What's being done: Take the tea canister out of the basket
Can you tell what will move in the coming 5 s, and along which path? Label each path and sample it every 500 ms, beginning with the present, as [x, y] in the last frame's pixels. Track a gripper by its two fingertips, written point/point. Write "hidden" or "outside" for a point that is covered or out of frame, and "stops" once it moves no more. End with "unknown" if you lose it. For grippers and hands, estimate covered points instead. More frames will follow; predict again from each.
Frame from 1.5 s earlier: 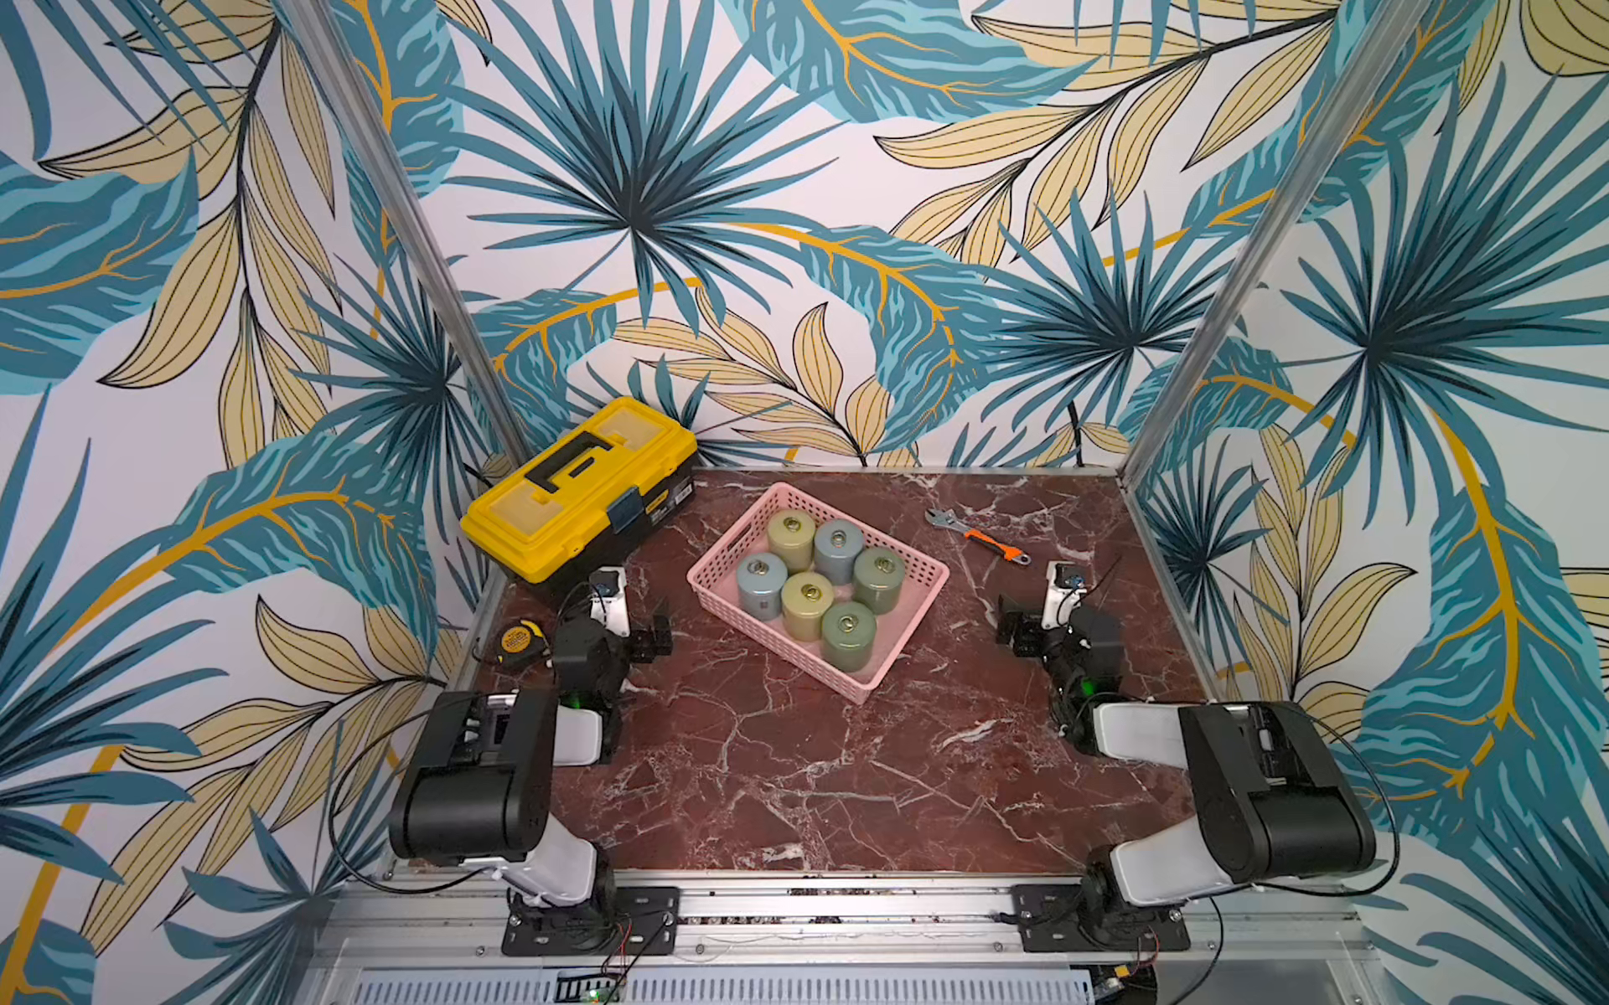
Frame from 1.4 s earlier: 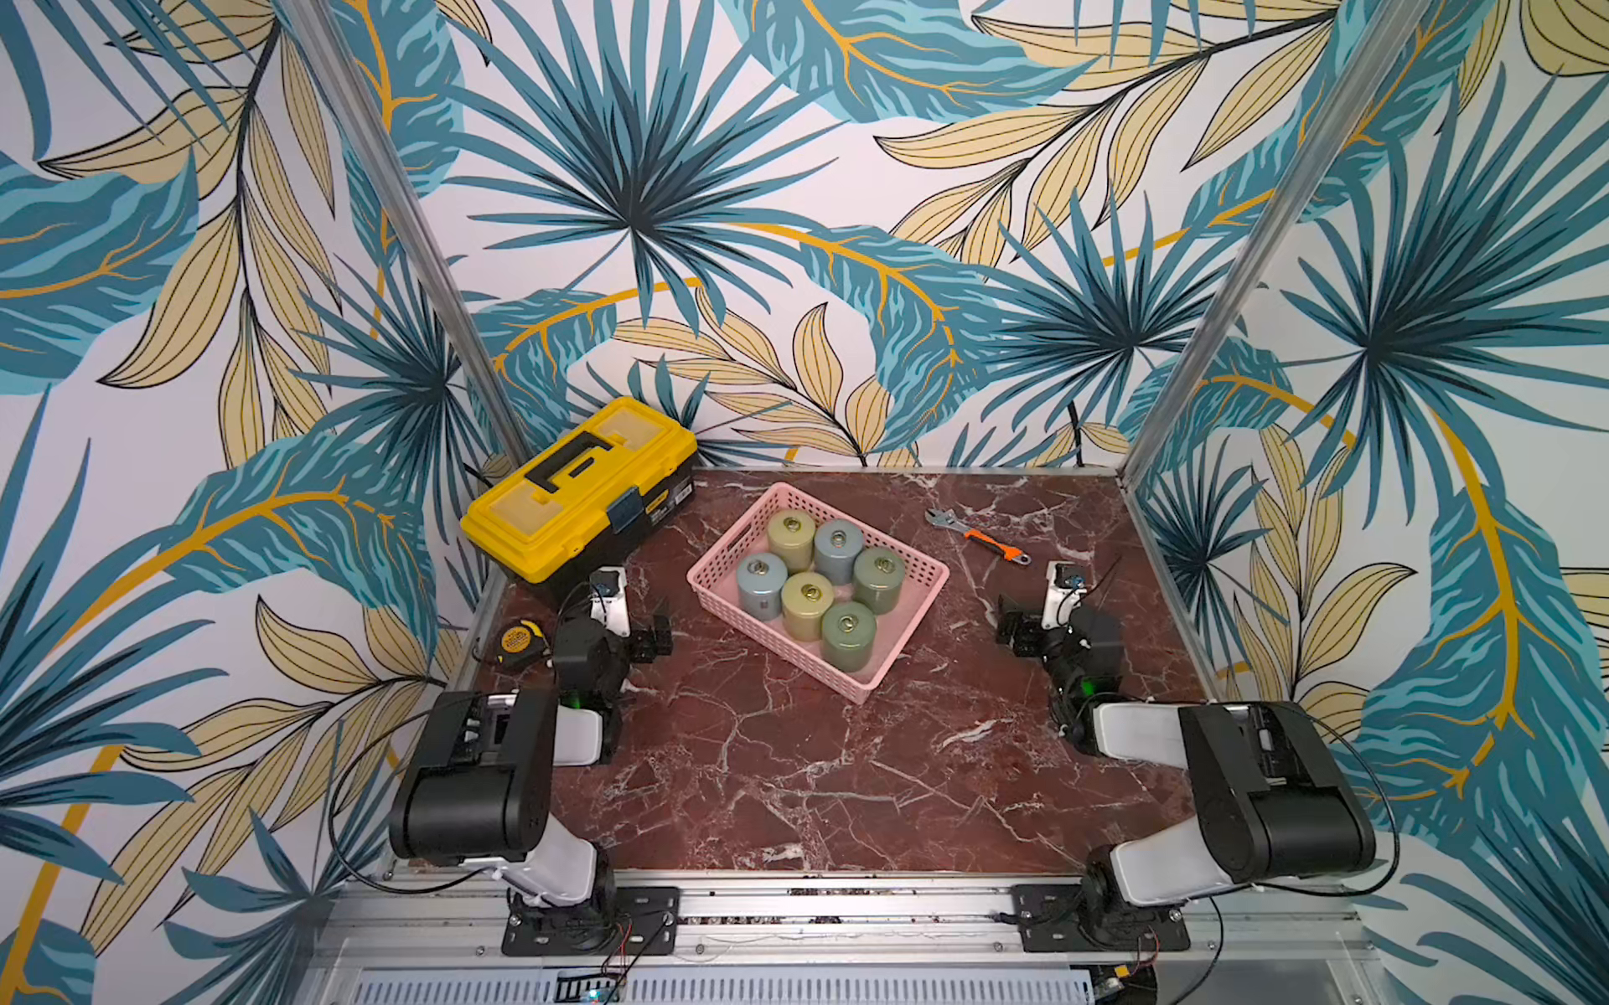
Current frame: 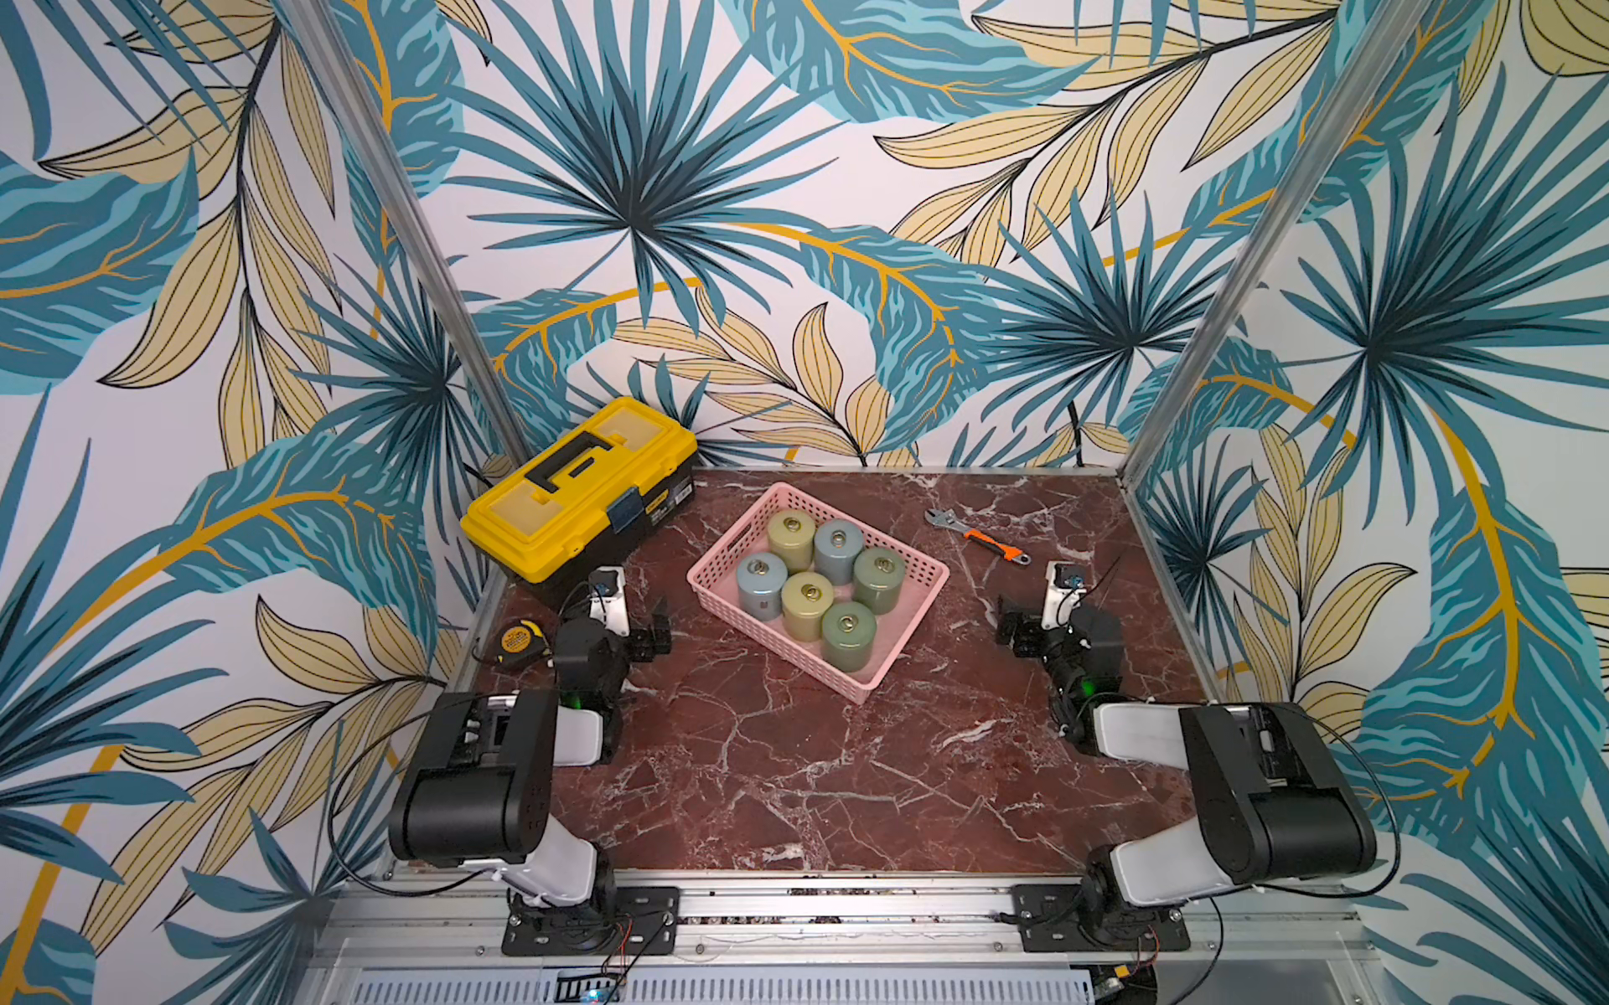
pink plastic basket: [817, 590] [817, 590] [817, 590] [817, 590] [817, 590] [817, 590] [817, 590] [817, 590] [820, 595] [835, 609] [850, 623]
green tea canister: [847, 636] [847, 636] [847, 636] [847, 636] [847, 636] [847, 636] [847, 636] [852, 633] [867, 636] [887, 648] [908, 658]
blue tea canister: [762, 585] [762, 585] [762, 585] [762, 585] [762, 585] [762, 585] [762, 585] [762, 588] [772, 598] [783, 620] [799, 644]
yellow tea canister: [807, 606] [807, 606] [807, 606] [807, 606] [807, 606] [807, 606] [807, 606] [807, 606] [820, 613] [836, 629] [855, 646]
yellow tea canister: [789, 538] [789, 538] [789, 538] [789, 538] [789, 538] [789, 538] [789, 538] [787, 540] [789, 550] [793, 567] [799, 586]
blue tea canister: [837, 550] [837, 550] [837, 550] [837, 550] [837, 550] [837, 550] [837, 550] [835, 550] [837, 553] [841, 566] [849, 581]
left gripper: [664, 646]/[661, 606] [668, 616]/[664, 576] [672, 587]/[667, 547] [691, 570]/[686, 532] [715, 562]/[711, 528] [721, 560]/[721, 530] [724, 558]/[727, 530] [721, 563]/[724, 540] [724, 575]/[727, 553] [732, 609]/[734, 586] [744, 640]/[746, 614]
right gripper: [1001, 638]/[1001, 600] [984, 626]/[985, 588] [967, 613]/[969, 575] [939, 610]/[945, 571] [908, 614]/[919, 574] [900, 621]/[913, 580] [900, 621]/[910, 585] [900, 618]/[910, 588] [913, 611]/[920, 583] [932, 613]/[936, 585] [950, 612]/[950, 582]

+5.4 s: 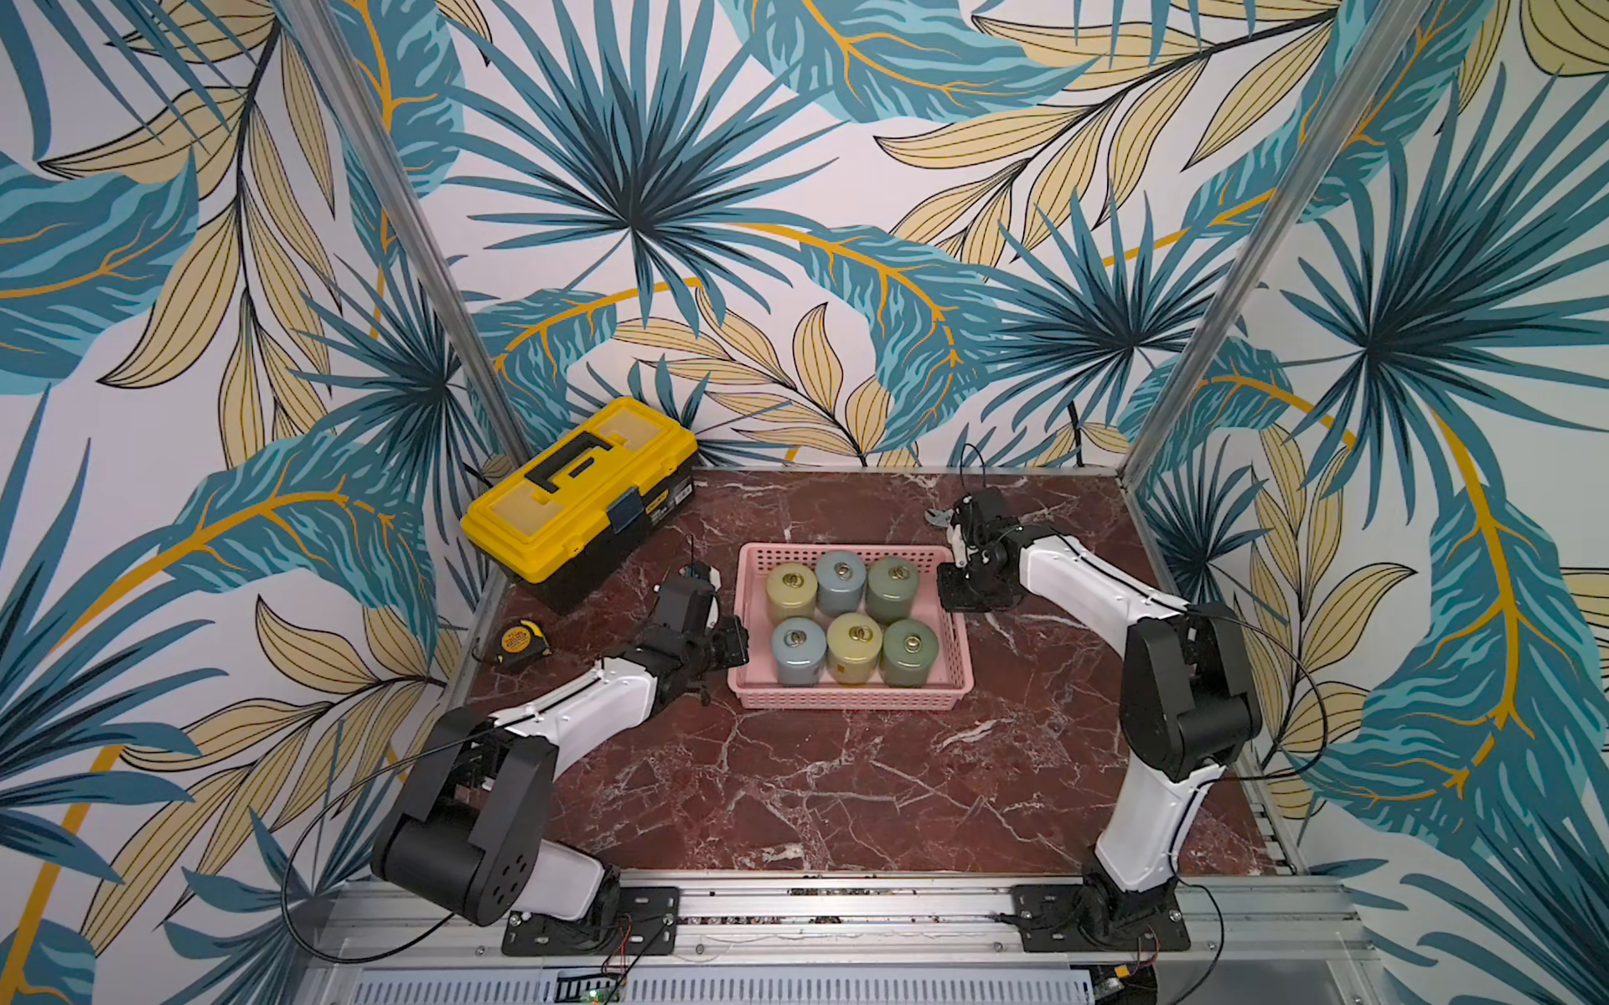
right gripper: [943, 600]/[940, 573] [939, 602]/[937, 567] [944, 609]/[941, 565] [941, 643]/[931, 601] [926, 669]/[910, 627] [909, 673]/[892, 631] [899, 675]/[882, 634] [898, 674]/[881, 637] [904, 669]/[888, 634] [914, 661]/[898, 623] [923, 663]/[904, 623]

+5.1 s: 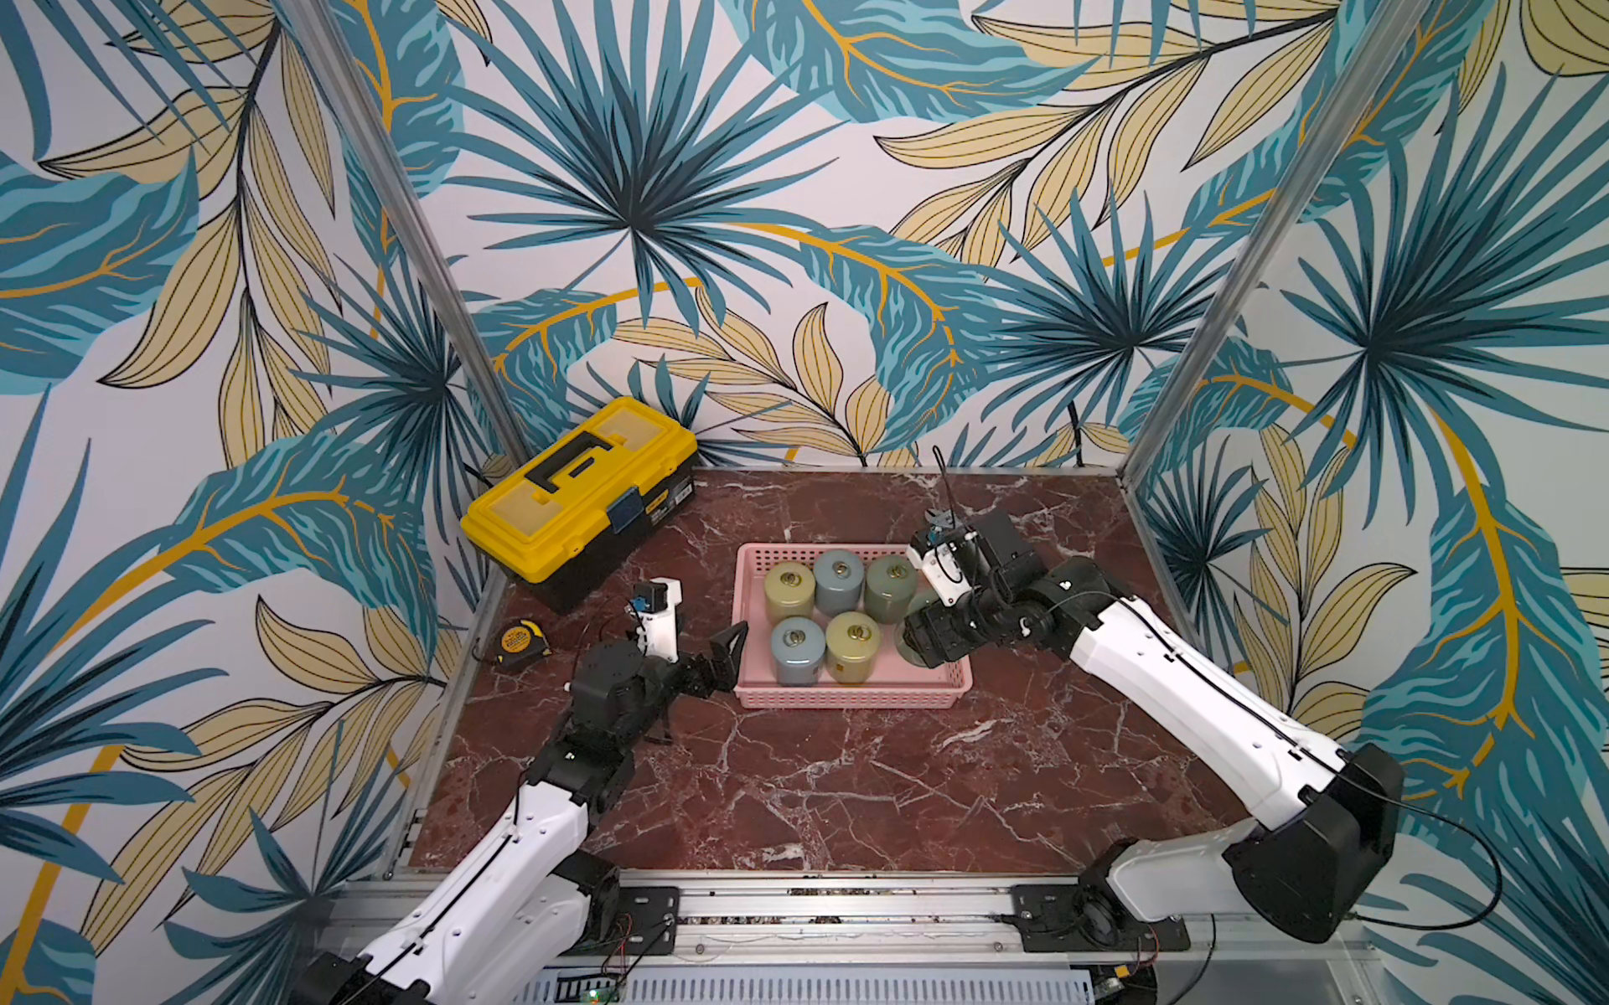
green tea canister: [925, 641] [915, 697] [898, 754] [876, 800] [867, 817] stops
left gripper: [734, 678]/[747, 623] [732, 678]/[745, 621] [729, 678]/[742, 621] [729, 678]/[742, 621] [729, 678]/[742, 621] [729, 678]/[742, 621] [729, 678]/[742, 621] [729, 678]/[742, 623] [733, 678]/[746, 623] [752, 674]/[765, 625] [773, 675]/[788, 628]
right gripper: [925, 663]/[905, 623] [923, 732]/[897, 690] [905, 799]/[875, 759] [882, 845]/[850, 802] [869, 863]/[839, 820] [866, 868]/[835, 826] [859, 877]/[825, 831] [845, 863]/[812, 816] [852, 783]/[826, 735] [905, 706]/[886, 658] [922, 694]/[905, 647]

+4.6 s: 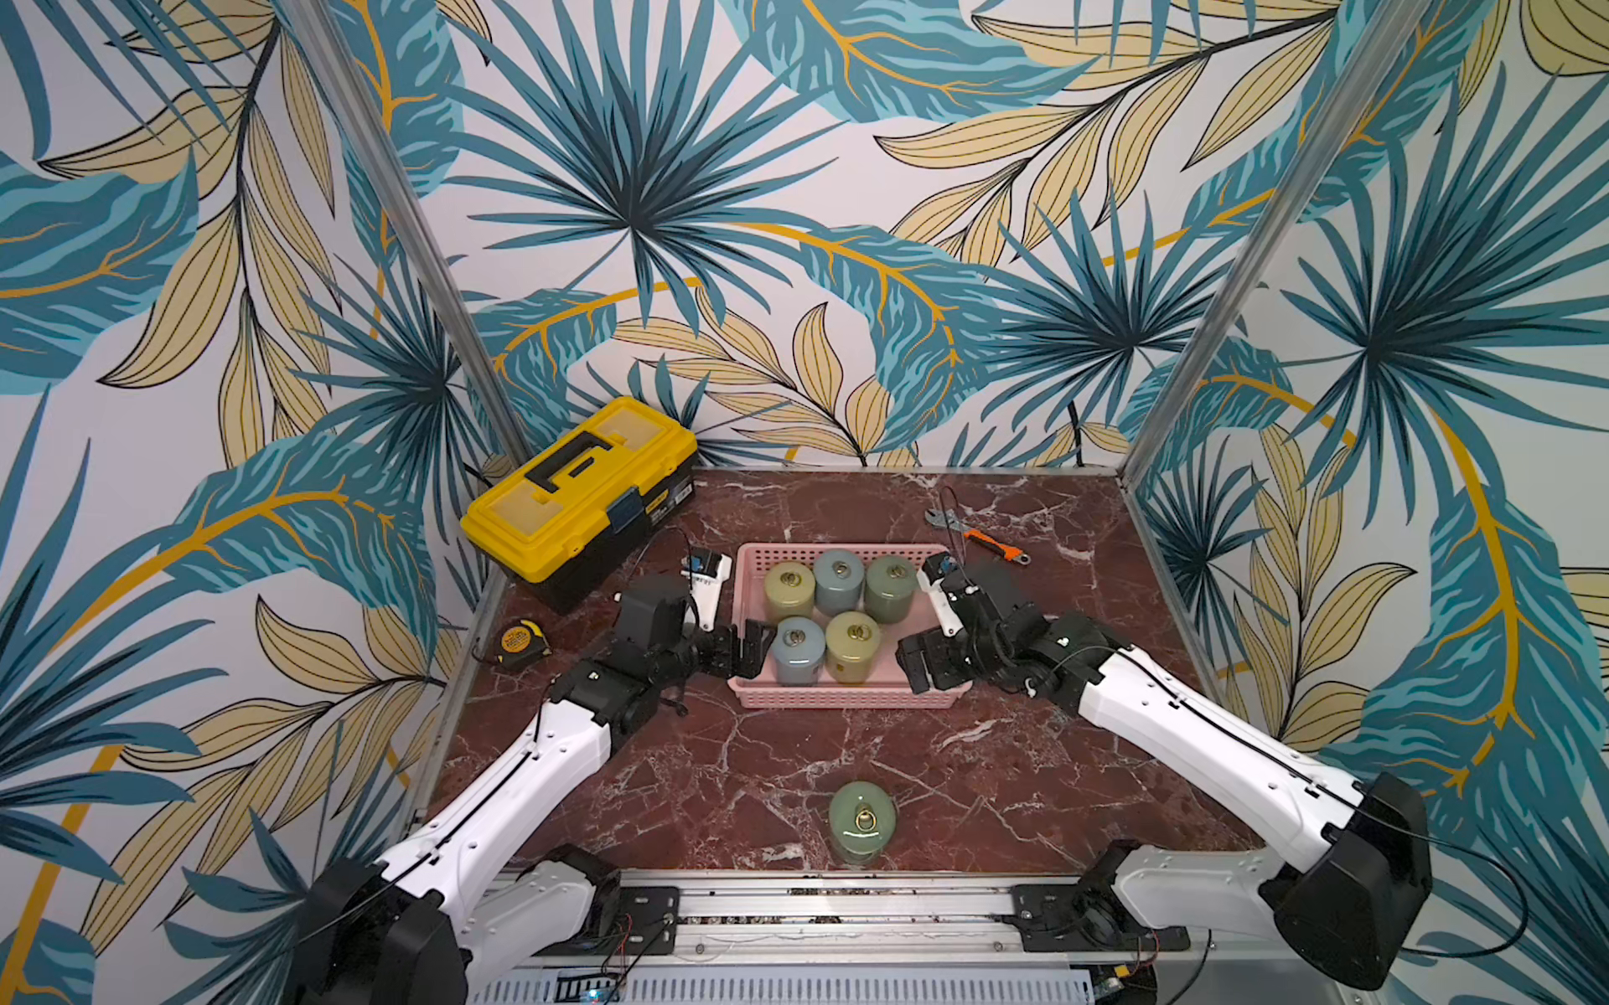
left gripper: [757, 673]/[769, 626] [778, 675]/[792, 629] [799, 678]/[815, 632] [810, 680]/[828, 636] [812, 681]/[830, 638] [812, 679]/[830, 638] [811, 677]/[827, 640] [808, 670]/[825, 633] [804, 671]/[823, 631] [799, 680]/[820, 636] [795, 688]/[817, 641]

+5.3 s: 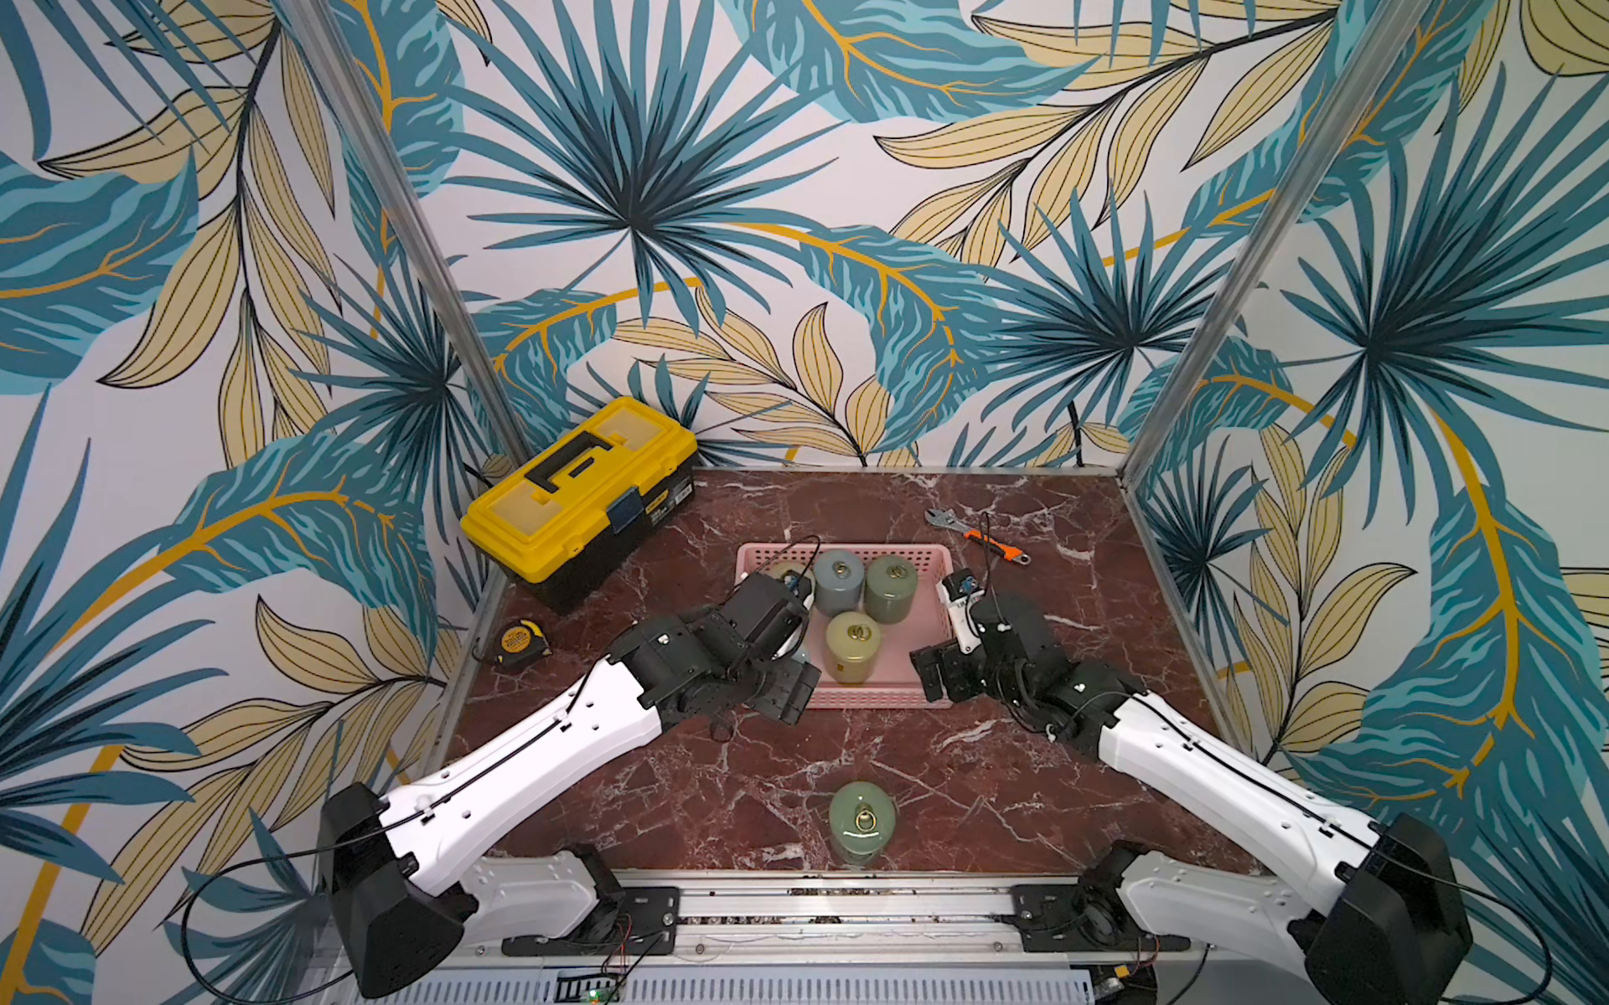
blue tea canister: [779, 681] [777, 739] [777, 781] [777, 807] stops
left gripper: [792, 719]/[814, 671] [787, 774]/[807, 726] [789, 817]/[809, 766] [789, 845]/[809, 792] [791, 848]/[809, 795] [792, 850]/[809, 796] [794, 858]/[813, 790] [796, 847]/[819, 785] [789, 766]/[801, 710] [767, 692]/[773, 637] [752, 692]/[759, 633]
right gripper: [930, 701]/[915, 653] [930, 701]/[915, 653] [930, 701]/[915, 653] [930, 701]/[915, 653] [930, 701]/[915, 653] [930, 701]/[915, 653] [930, 701]/[915, 653] [930, 699]/[915, 651] [918, 696]/[901, 649] [905, 692]/[885, 644] [874, 679]/[854, 633]

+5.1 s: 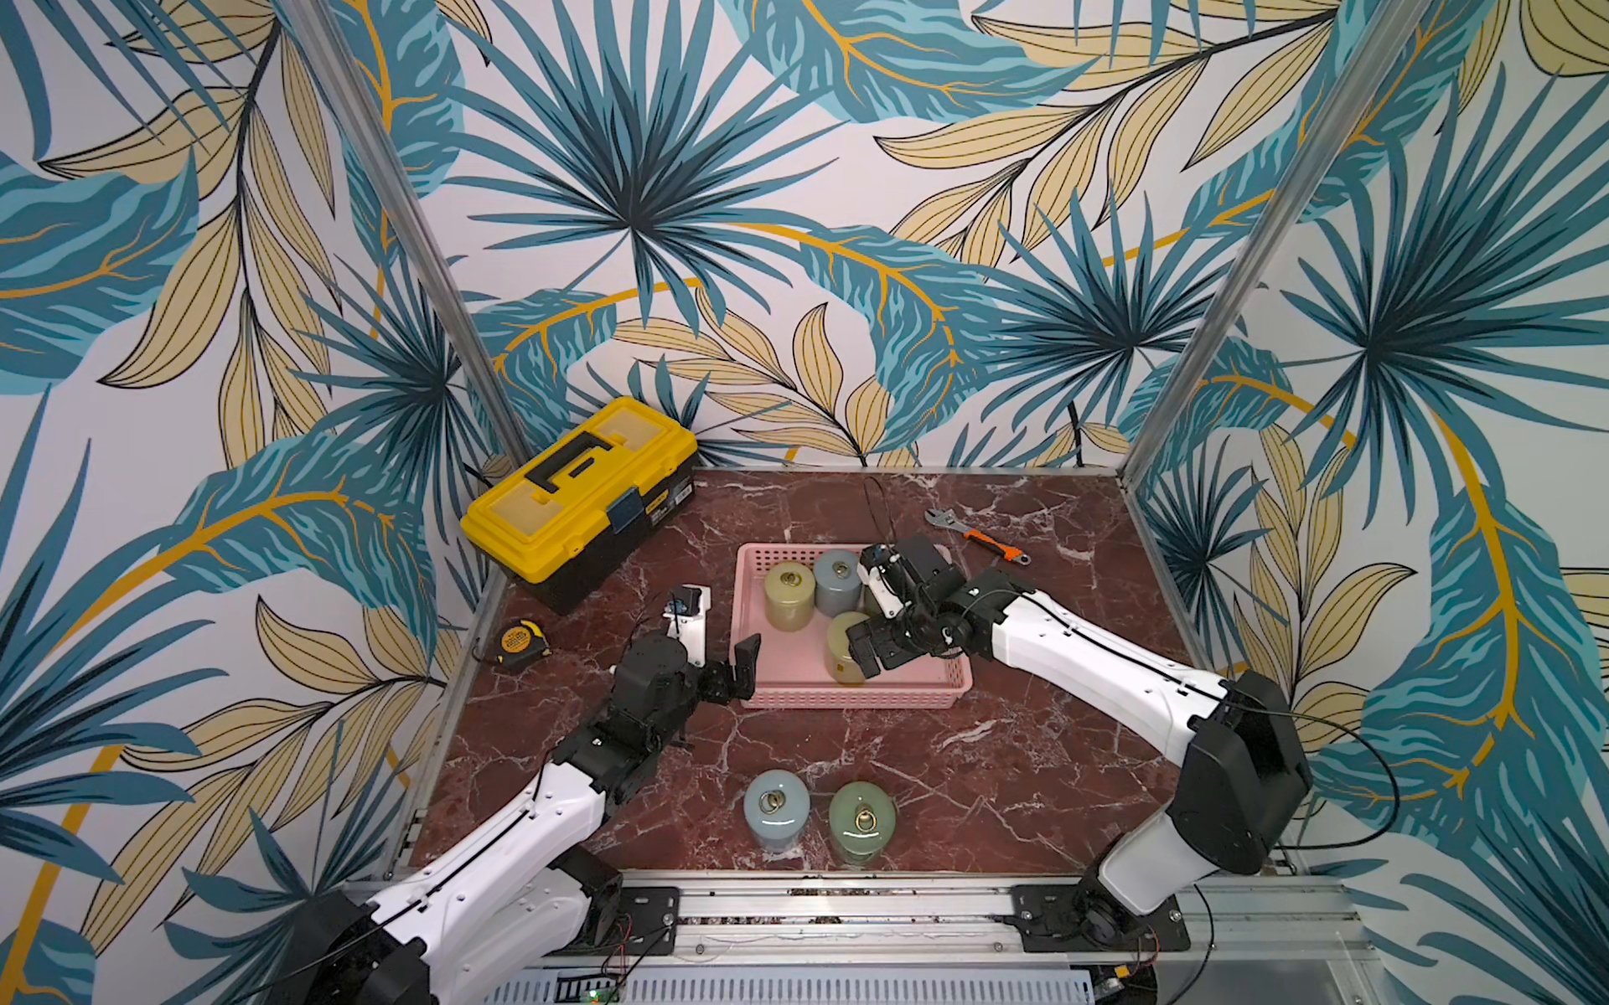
yellow tea canister: [852, 648] [852, 648] [852, 648] [852, 648] [852, 648] [853, 639] [858, 629] [865, 626] [893, 646] [916, 681] [928, 716]
right gripper: [867, 676]/[847, 631] [855, 673]/[835, 629] [842, 670]/[822, 627] [835, 668]/[816, 627] [837, 666]/[818, 630] [840, 657]/[822, 619] [846, 648]/[828, 607] [855, 646]/[837, 603] [885, 671]/[865, 626] [908, 711]/[886, 665] [920, 749]/[898, 703]

